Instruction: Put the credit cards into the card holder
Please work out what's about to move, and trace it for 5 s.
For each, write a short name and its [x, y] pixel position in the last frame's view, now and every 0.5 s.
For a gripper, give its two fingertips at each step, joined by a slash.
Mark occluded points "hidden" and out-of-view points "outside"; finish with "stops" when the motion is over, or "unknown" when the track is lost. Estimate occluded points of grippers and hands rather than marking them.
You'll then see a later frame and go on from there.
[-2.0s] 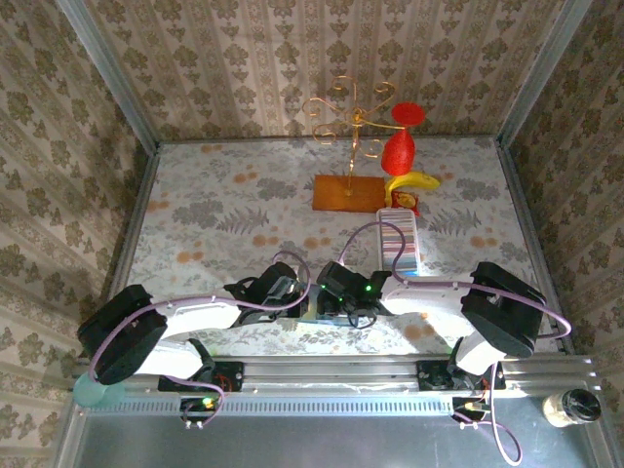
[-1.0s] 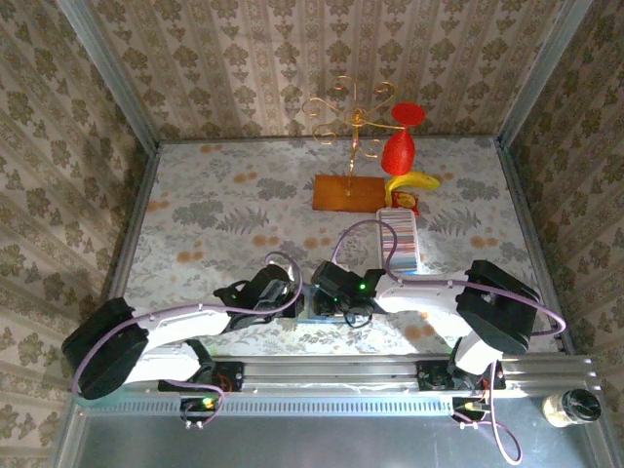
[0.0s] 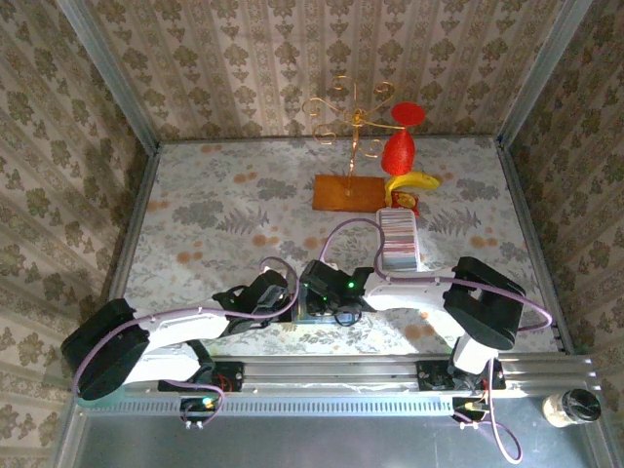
robot's left gripper: [297, 305]/[297, 305] [297, 304]/[297, 304] [296, 302]/[298, 302] [296, 305]/[297, 305] [298, 306]/[298, 306] [295, 306]/[295, 306] [280, 303]/[284, 303] [251, 301]/[258, 299] [253, 300]/[266, 297] [279, 302]/[292, 301] [285, 304]/[295, 303]
robot's right gripper: [313, 306]/[320, 306] [316, 306]/[327, 305] [332, 311]/[344, 311] [331, 312]/[344, 312] [315, 306]/[328, 307] [304, 305]/[316, 307] [302, 305]/[314, 307] [280, 304]/[292, 305] [296, 299]/[311, 299] [331, 314]/[349, 313] [329, 313]/[347, 313]

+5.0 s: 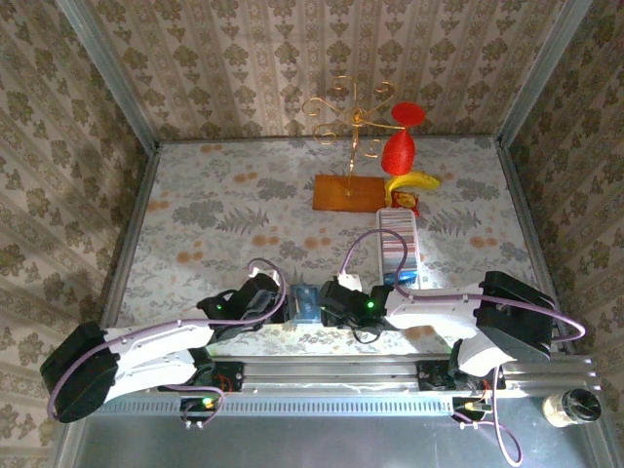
robot's left gripper: [285, 304]/[295, 303] [287, 305]/[295, 305] [290, 305]/[294, 305] [292, 305]/[293, 305] [293, 307]/[294, 307] [293, 307]/[293, 307] [281, 303]/[286, 303] [256, 299]/[262, 297] [238, 298]/[249, 295] [219, 289]/[236, 283] [274, 287]/[289, 286]
robot's right gripper: [329, 313]/[347, 313] [328, 313]/[347, 313] [325, 313]/[342, 313] [322, 313]/[341, 313] [305, 309]/[323, 311] [298, 307]/[313, 310] [293, 304]/[308, 307] [286, 305]/[301, 308] [271, 304]/[286, 307] [257, 289]/[274, 289] [354, 282]/[368, 252]

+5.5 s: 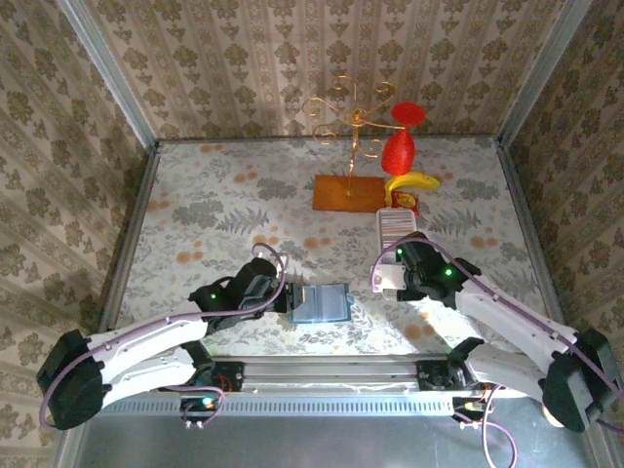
robot's left gripper: [293, 291]/[302, 292] [294, 292]/[301, 292] [294, 293]/[300, 294] [297, 294]/[300, 295] [298, 294]/[300, 295] [295, 293]/[296, 293] [292, 290]/[296, 290] [294, 298]/[298, 298] [293, 303]/[294, 302] stops
robot's right gripper: [400, 287]/[400, 262] [396, 276]/[394, 252] [396, 275]/[393, 253] [399, 271]/[397, 261] [400, 272]/[400, 270] [388, 275]/[388, 275] [350, 273]/[350, 273] [328, 298]/[328, 298] [327, 299]/[327, 299] [329, 296]/[329, 296] [373, 268]/[373, 268]

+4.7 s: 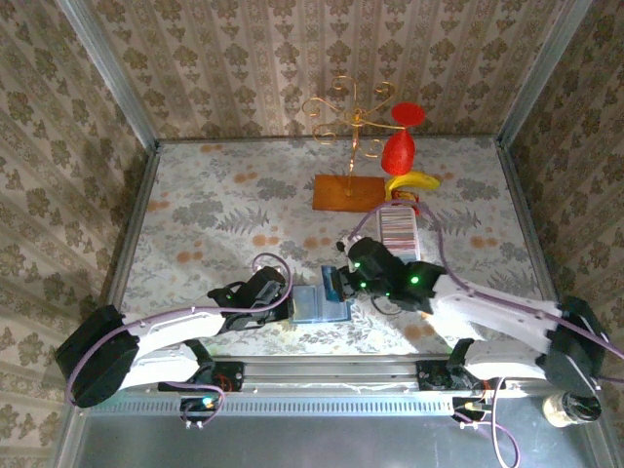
blue credit card: [331, 284] hidden hidden hidden hidden hidden hidden hidden hidden hidden [325, 296]
robot's right gripper: [334, 279]/[334, 279] [392, 279]/[392, 279] [399, 282]/[399, 282] [400, 283]/[397, 262] [401, 276]/[399, 245] [402, 275]/[401, 249] [404, 269]/[404, 256] [405, 268]/[405, 263] [394, 277]/[394, 277] [353, 277]/[353, 277] [329, 298]/[329, 298]

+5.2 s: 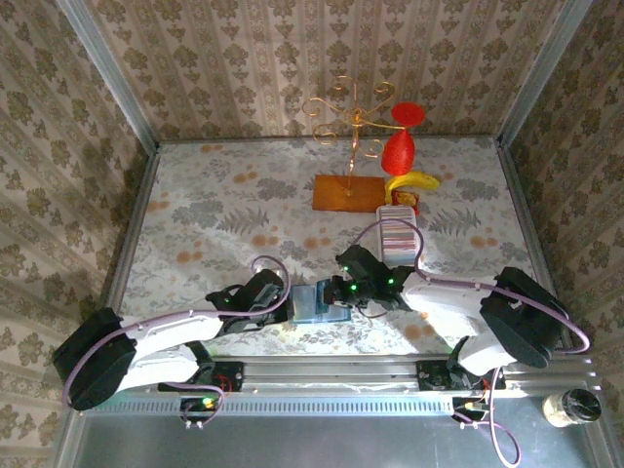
robot's right gripper: [325, 300]/[325, 300] [322, 303]/[322, 303] [326, 305]/[326, 305] [323, 304]/[323, 304] [321, 306]/[321, 306] [318, 309]/[323, 310] [318, 309]/[329, 311] [318, 311]/[328, 311] [320, 310]/[332, 310] [321, 308]/[335, 307] [323, 305]/[334, 304]

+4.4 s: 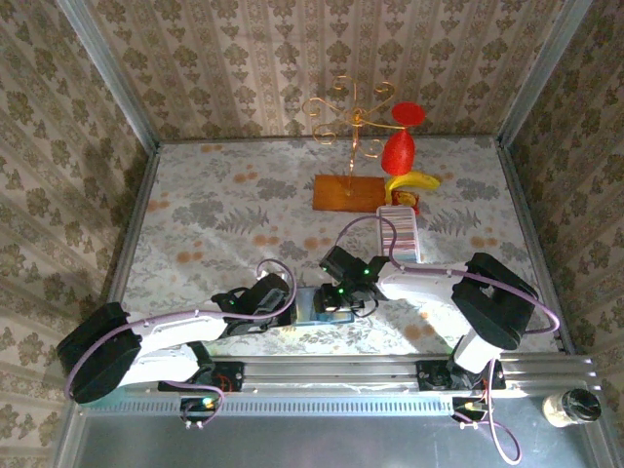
blue credit card: [322, 303] [321, 303] [318, 304] [315, 304] [310, 304] stops
robot's left gripper: [295, 310]/[295, 310] [295, 310]/[295, 310] [295, 310]/[295, 310] [294, 310]/[295, 310] [293, 310]/[294, 309] [293, 309]/[293, 309] [293, 309]/[293, 309] [294, 309]/[294, 309] [294, 309]/[294, 309] [291, 307]/[293, 307] [274, 303]/[276, 303]
robot's right gripper: [321, 308]/[335, 308] [323, 306]/[334, 305] [322, 304]/[332, 303] [317, 304]/[325, 303] [310, 307]/[319, 306] [325, 306]/[338, 306] [332, 312]/[344, 312] [320, 310]/[338, 310] [310, 306]/[326, 308] [301, 302]/[316, 305] [294, 304]/[308, 306]

